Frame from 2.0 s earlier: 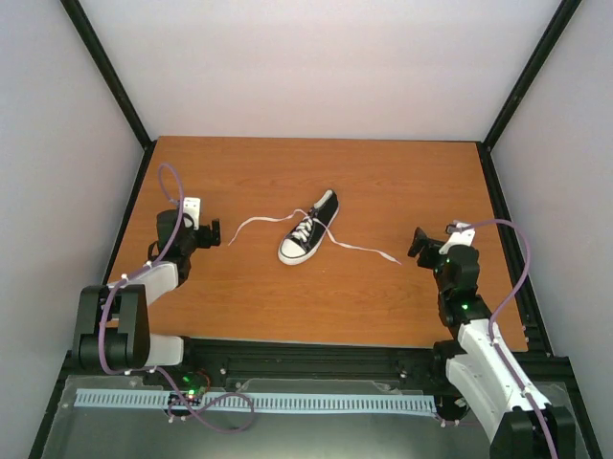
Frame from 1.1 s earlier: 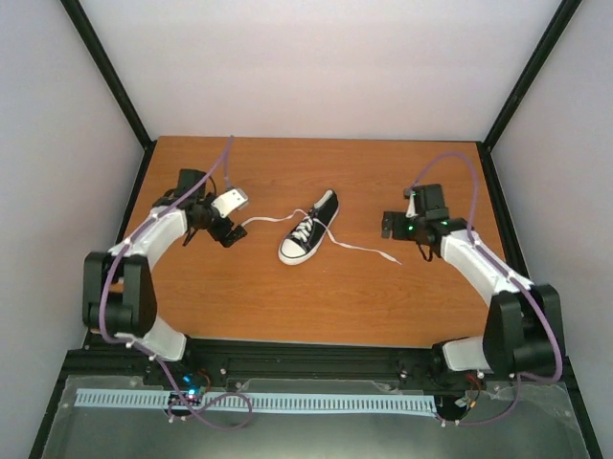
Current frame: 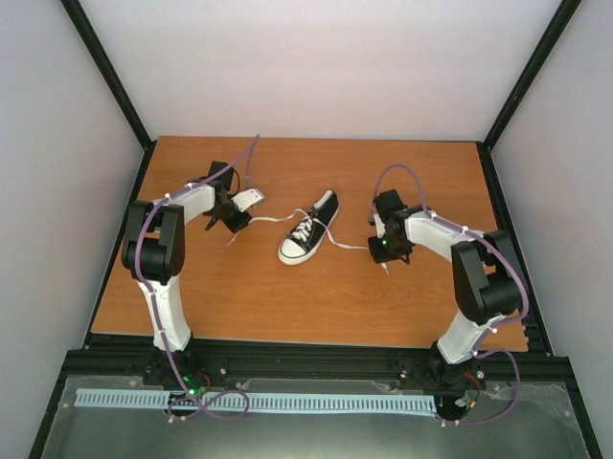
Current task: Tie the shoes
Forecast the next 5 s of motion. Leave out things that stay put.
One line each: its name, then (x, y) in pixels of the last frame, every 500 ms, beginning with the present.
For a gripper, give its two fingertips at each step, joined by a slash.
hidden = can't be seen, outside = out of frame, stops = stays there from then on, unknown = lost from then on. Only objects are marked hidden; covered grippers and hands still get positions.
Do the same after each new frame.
white shoelace: (309, 231) (305, 213) (296, 220) (290, 226) (287, 225) (286, 226) (286, 227) (287, 230) (288, 227) (290, 220) (295, 215)
robot's left gripper: (247, 224)/(247, 224) (276, 208)/(276, 208) (286, 221)/(286, 221) (278, 214)/(278, 214) (261, 200)/(261, 200) (261, 202)/(261, 202) (257, 206)/(257, 206) (261, 219)/(261, 219) (264, 211)/(264, 211) (270, 198)/(270, 198) (288, 177)/(288, 177)
robot's right gripper: (380, 257)/(380, 256) (340, 184)/(341, 184) (299, 197)/(300, 196) (292, 195)/(305, 190) (304, 204)/(314, 199) (301, 210)/(308, 204) (292, 202)/(301, 193) (290, 226)/(298, 215) (290, 219)/(290, 218) (293, 206)/(293, 206) (300, 214)/(300, 213)

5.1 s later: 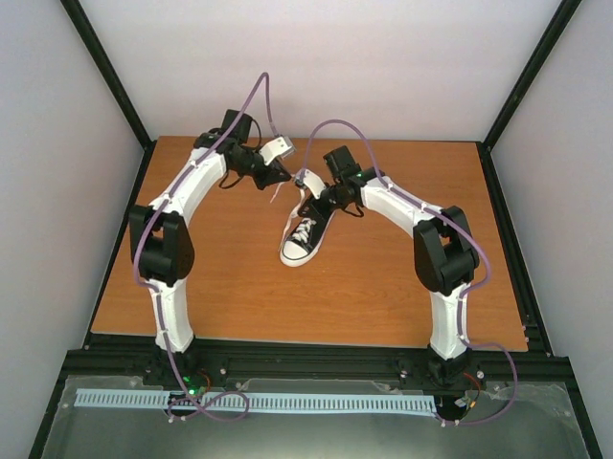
robot's left gripper: (290, 178)/(290, 178) (306, 190)/(306, 190) (294, 175)/(308, 195) (274, 163)/(286, 180) (294, 190)/(298, 213) (300, 203)/(301, 205) (301, 206)/(301, 206) (300, 208)/(300, 208) (299, 205)/(299, 205) (301, 200)/(301, 200) (295, 203)/(295, 203)
robot's right gripper: (299, 214)/(299, 214) (300, 215)/(300, 215) (301, 207)/(301, 207) (302, 206)/(303, 206) (303, 207)/(303, 206) (304, 205)/(304, 204) (314, 213)/(320, 207) (302, 216)/(304, 214) (305, 204)/(310, 200) (303, 202)/(307, 199) (306, 215)/(310, 211)

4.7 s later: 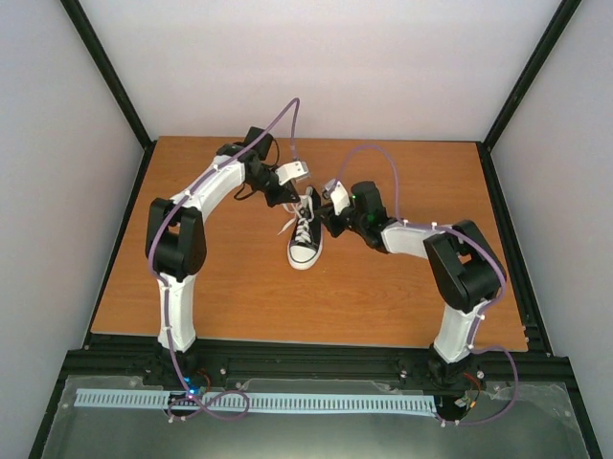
white shoelace: (298, 219) (296, 220) (296, 220) (296, 220) (295, 220) (298, 222) (302, 224) (303, 225) (306, 226) (308, 225) (314, 228)
robot's left gripper: (299, 200)/(299, 200) (293, 203)/(293, 203) (294, 204)/(294, 204) (296, 202)/(296, 202) (295, 208)/(295, 208) (295, 204)/(295, 204) (282, 202)/(291, 220) (281, 217)/(287, 241) (279, 224)/(279, 224) (254, 202)/(254, 202) (238, 206)/(238, 206)
robot's right gripper: (314, 213)/(318, 209) (298, 210)/(301, 207) (296, 207)/(299, 205) (295, 205)/(299, 202) (299, 208)/(300, 207) (305, 213)/(306, 213) (311, 230)/(311, 230) (312, 228)/(312, 227) (322, 236)/(323, 236) (350, 243)/(350, 243) (369, 251)/(370, 251)

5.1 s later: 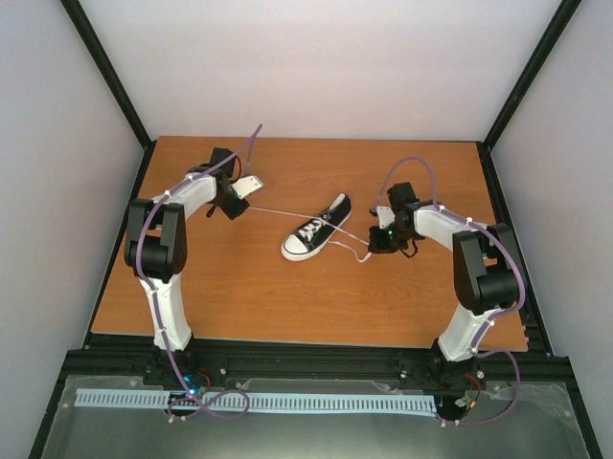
robot's left gripper: (238, 208)/(238, 208) (281, 234)/(281, 234) (295, 250)/(295, 250) (282, 226)/(282, 226) (272, 218)/(272, 218) (268, 216)/(268, 216) (277, 185)/(277, 185) (285, 182)/(285, 182) (292, 199)/(292, 199) (300, 241)/(302, 256) (302, 191)/(302, 202)
robot's right gripper: (370, 249)/(371, 249) (354, 242)/(354, 242) (336, 243)/(336, 243) (360, 228)/(360, 228) (367, 219)/(376, 217) (354, 241)/(370, 236) (313, 213)/(324, 200) (307, 216)/(312, 208) (312, 203)/(312, 203) stops

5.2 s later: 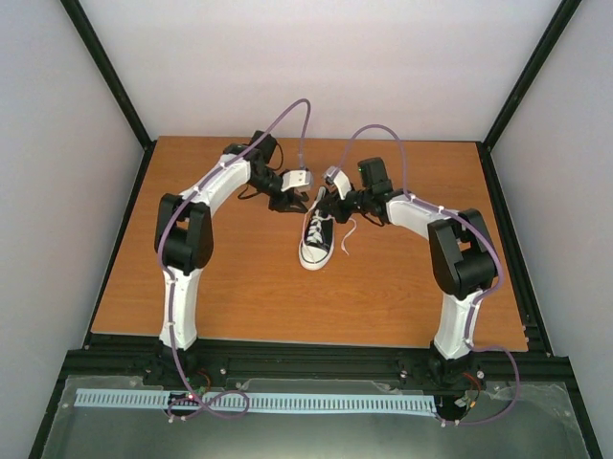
white shoelace: (321, 228) (321, 228) (322, 227) (321, 226) (321, 226) (321, 226) (320, 225) (318, 218) stops
robot's left gripper: (307, 201)/(306, 211) (310, 204)/(309, 215) (314, 206)/(314, 213) (320, 212)/(320, 215) stops
robot's right gripper: (317, 206)/(317, 205) (318, 204)/(318, 204) (317, 204)/(318, 204) (317, 203)/(317, 203) (319, 200)/(328, 192) (333, 248)/(352, 244) (351, 242)/(352, 242) (311, 161)/(312, 161) (313, 166)/(313, 166) (299, 175)/(304, 176) (311, 174)/(321, 176)

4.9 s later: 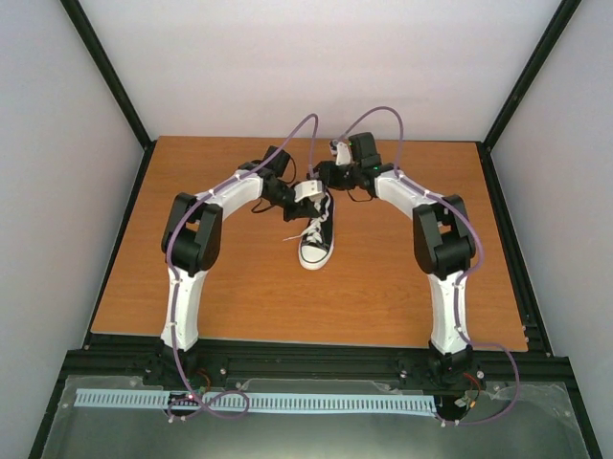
white shoelace: (315, 215) (314, 220) (313, 221) (313, 219) (312, 217) (312, 217) (311, 220) (312, 224) (315, 226) stops
robot's left gripper: (318, 215)/(318, 215) (316, 212)/(316, 213) (316, 212)/(316, 212) (315, 208)/(315, 213) (295, 174)/(296, 193) (311, 180)/(311, 195) (298, 208)/(298, 208) (309, 239)/(309, 240) (332, 249)/(332, 250) (339, 247)/(339, 255) (337, 249)/(332, 267)
robot's right gripper: (306, 177)/(317, 179) (318, 196)/(328, 194) (310, 200)/(317, 198) (314, 200)/(315, 200) (316, 202)/(317, 202) (317, 203)/(317, 203) (318, 201)/(318, 201) (318, 200)/(318, 200) stops

